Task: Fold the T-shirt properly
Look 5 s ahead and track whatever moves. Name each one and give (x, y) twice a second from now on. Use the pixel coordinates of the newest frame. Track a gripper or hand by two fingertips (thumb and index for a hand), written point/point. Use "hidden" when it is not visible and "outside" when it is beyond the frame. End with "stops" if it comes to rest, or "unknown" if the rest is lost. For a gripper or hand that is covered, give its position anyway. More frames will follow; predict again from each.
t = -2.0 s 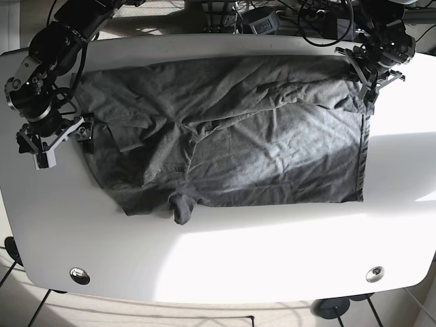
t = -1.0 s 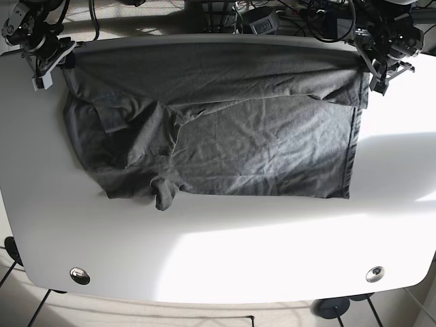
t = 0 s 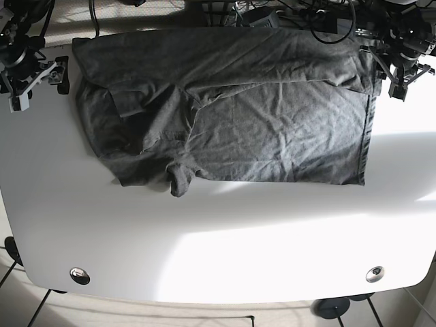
dark grey T-shirt: (225, 106) (225, 106) (226, 107) (229, 112) (232, 116) (230, 121) (232, 118) (238, 109) (239, 107) (240, 105) (241, 103)
robot's left gripper: (392, 79)/(383, 76) (381, 156)/(372, 154) (394, 170)/(372, 169) (381, 170)/(358, 174) (356, 176)/(355, 176) (372, 189)/(372, 189) (379, 136)/(378, 136) (392, 118)/(381, 115) (392, 117)/(384, 116) (386, 109)/(382, 108) (397, 113)/(393, 112)
robot's right gripper: (66, 95)/(33, 98) (121, 175)/(88, 180) (148, 176)/(122, 181) (136, 176)/(133, 176) (135, 186)/(133, 187) (99, 199)/(97, 199) (87, 132)/(85, 133) (113, 116)/(88, 122) (154, 113)/(126, 121) (131, 118)/(130, 118) (112, 85)/(111, 85)

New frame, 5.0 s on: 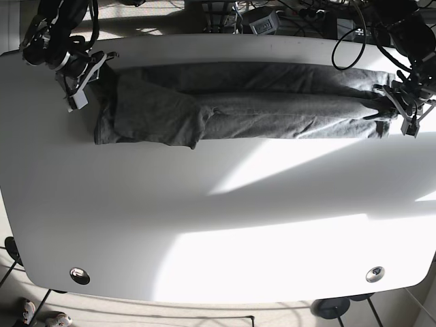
dark grey T-shirt: (241, 103) (244, 103) (244, 103) (236, 121) (230, 136) (230, 136) (214, 137) (192, 138) (191, 139) (191, 139) (190, 143)
robot's left gripper: (397, 113)/(393, 112) (415, 126)/(397, 119) (389, 105)/(375, 102) (389, 125)/(378, 123) (394, 131)/(378, 136) (366, 135)/(358, 136) (313, 165)/(310, 164) (247, 165)/(243, 163) (209, 167)/(193, 151) (281, 160)/(278, 158) (284, 149)/(282, 148)
robot's right gripper: (112, 85)/(111, 85) (133, 109)/(107, 119) (162, 110)/(159, 111) (141, 147)/(139, 148) (142, 146)/(141, 147) (145, 144)/(143, 145) (145, 142)/(144, 143) (145, 142)/(144, 143) (144, 150)/(142, 151) (101, 166)/(84, 163) (113, 142)/(92, 135)

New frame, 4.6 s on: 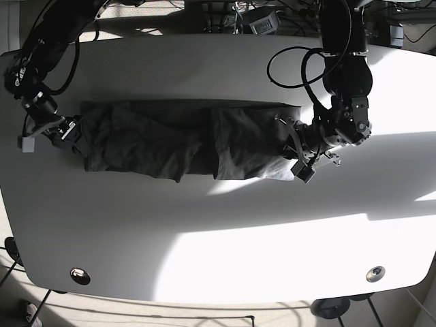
dark grey T-shirt: (191, 139) (190, 144) (190, 149) (206, 149) (222, 148) (230, 147) (231, 148) (225, 149) (231, 151) (225, 166) (230, 170)
robot's left gripper: (286, 157)/(283, 156) (283, 149)/(282, 148) (282, 149)/(281, 148) (260, 154)/(258, 153) (260, 154)/(259, 154) (361, 150)/(359, 150) (314, 142)/(312, 141) (268, 136)/(266, 135) (271, 116)/(269, 115) (274, 174)/(272, 173) (282, 220)/(273, 214)
robot's right gripper: (87, 157)/(68, 150) (125, 145)/(103, 139) (118, 160)/(116, 160) (203, 168)/(200, 170) (236, 150)/(215, 170) (254, 130)/(223, 165) (235, 161)/(231, 164) (211, 185)/(206, 186) (175, 188)/(170, 189) (169, 158)/(164, 160) (197, 126)/(193, 129)

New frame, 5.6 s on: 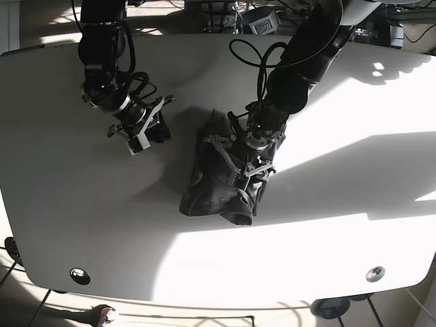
dark grey T-shirt: (230, 169) (379, 151) (435, 118) (435, 118) (435, 118) (435, 118) (435, 120) (433, 124) hidden hidden hidden
dark grey T-shirt: hidden hidden hidden hidden (196, 226) (198, 202) (199, 185) (198, 185) (196, 185) (203, 245) (255, 272)
human hand: outside outside outside outside (173, 311)/(166, 295) (290, 258)/(280, 240) (417, 181)/(411, 163) (433, 154)/(420, 149) outside outside outside
robot's left gripper: (244, 186)/(215, 175) (390, 165)/(365, 157) outside/(428, 131) (370, 175)/(350, 165) (315, 138)/(288, 130) (340, 128)/(314, 126) (343, 127)/(317, 124) (338, 121)/(313, 117) (337, 130)/(312, 127) (306, 140)/(280, 134) (302, 169)/(277, 163)
robot's right gripper: (166, 139)/(161, 142) (166, 144)/(161, 146) (166, 147)/(161, 149) (136, 151)/(131, 152) (105, 120)/(100, 121) (112, 110)/(107, 111) (188, 136)/(155, 154) (217, 151)/(190, 170) (206, 174)/(204, 175) outside outside

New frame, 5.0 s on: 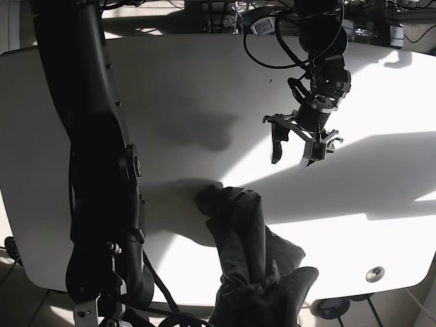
dark grey T-shirt: (255, 272) (245, 269) (245, 269) (243, 270) (240, 271) (240, 250) (245, 196) (236, 149) (228, 138) (228, 131) (228, 130)
robot's left gripper: (302, 169)/(277, 163) (265, 182)/(242, 174) (252, 188)/(229, 185) (238, 199)/(237, 199) (295, 225)/(294, 225) (391, 283)/(390, 283) (388, 195)/(387, 195) (384, 134)/(383, 134) (385, 135)/(384, 135) (385, 107)/(368, 101) (429, 89)/(412, 88)
robot's right gripper: outside outside outside outside outside outside (116, 230)/(113, 230) (114, 126)/(112, 126) (98, 111)/(96, 111) (97, 107)/(95, 107) (111, 118)/(74, 123)

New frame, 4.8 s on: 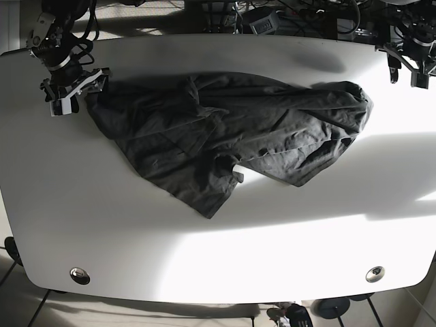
dark grey T-shirt: (228, 130) (228, 130) (228, 130) (229, 130) (230, 130) (230, 131) (233, 139) (229, 253) (239, 284) (238, 186) (238, 140)
robot's left gripper: (414, 88)/(396, 85) (425, 98)/(408, 97) (424, 110)/(407, 110) (414, 95)/(389, 102) (384, 105)/(361, 111) (347, 123)/(346, 123) (388, 158)/(387, 157) (400, 307)/(399, 307) outside (395, 166)/(394, 165) (402, 99)/(400, 98)
robot's right gripper: (104, 109)/(76, 111) (131, 159)/(96, 165) (161, 162)/(131, 170) (160, 159)/(158, 159) (160, 159)/(158, 159) (166, 159)/(164, 159) (153, 182)/(150, 183) (106, 313)/(103, 314) outside (105, 162)/(103, 163) (113, 80)/(105, 82)

